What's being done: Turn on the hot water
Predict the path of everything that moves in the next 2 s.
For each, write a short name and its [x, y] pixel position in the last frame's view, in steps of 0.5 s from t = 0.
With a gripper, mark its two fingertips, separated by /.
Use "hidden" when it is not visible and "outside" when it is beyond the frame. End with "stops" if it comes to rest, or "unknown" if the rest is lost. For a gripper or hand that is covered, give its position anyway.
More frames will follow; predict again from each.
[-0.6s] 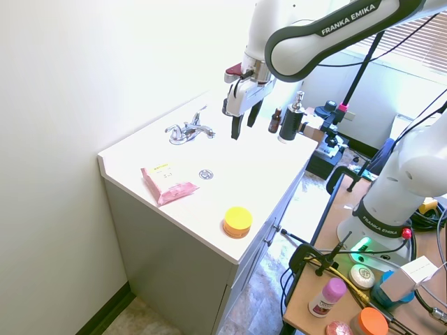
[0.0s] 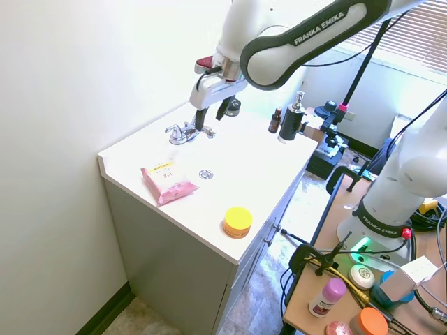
robot gripper: [198, 131]/[218, 119] [176, 124]/[196, 112] [172, 126]/[192, 114] [173, 131]/[193, 119] [174, 136]/[193, 123]

